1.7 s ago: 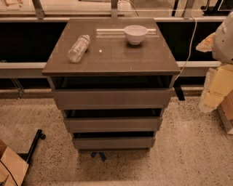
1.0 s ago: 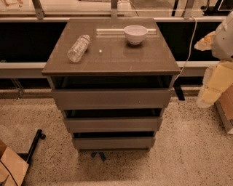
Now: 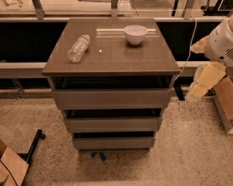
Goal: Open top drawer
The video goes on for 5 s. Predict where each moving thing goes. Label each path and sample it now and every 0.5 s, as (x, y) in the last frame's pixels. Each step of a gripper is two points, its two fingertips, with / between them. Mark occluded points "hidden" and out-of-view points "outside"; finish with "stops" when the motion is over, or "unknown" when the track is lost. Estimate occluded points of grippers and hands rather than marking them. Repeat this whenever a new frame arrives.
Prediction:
robot gripper: (189, 100)/(190, 49) (174, 101)/(179, 54) (165, 104)/(173, 60) (158, 108)/(167, 68) (147, 115)/(158, 77) (143, 115)/(153, 80) (139, 114)/(148, 83) (139, 115)/(149, 84) (136, 112)/(150, 82) (135, 108)/(149, 80) (134, 108)/(149, 82)

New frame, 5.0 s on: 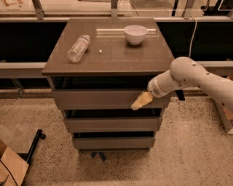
gray top drawer: (112, 93) (112, 93) (112, 93) (112, 94) (112, 95) (112, 95) (112, 95) (112, 96) (112, 98) stops
robot gripper: (134, 108)/(149, 82) (134, 106)/(147, 85) (134, 104)/(145, 88) (137, 99)/(142, 93) (137, 98)/(142, 93) (134, 103)/(144, 89) (131, 108)/(146, 85) (133, 109)/(146, 88) (136, 108)/(145, 94) (138, 106)/(143, 97) (138, 106)/(143, 97)

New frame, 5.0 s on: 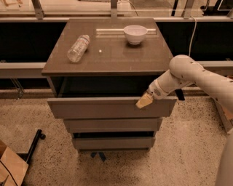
gray top drawer: (112, 98) (112, 99) (112, 100) (112, 101) (112, 103) (112, 103) (113, 105) (113, 107) stops
robot gripper: (138, 106)/(143, 97) (139, 111)/(147, 96) (140, 116)/(151, 95) (141, 120)/(155, 95) (143, 122)/(156, 97) (145, 122)/(158, 97) (149, 127)/(160, 102) (152, 130)/(160, 107) stops

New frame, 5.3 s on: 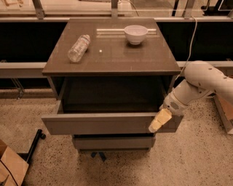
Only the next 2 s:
robot gripper: (151, 130)/(160, 108) (151, 130)/(159, 109) (153, 127)/(158, 114) (156, 130)/(160, 118) (156, 130)/(160, 118)

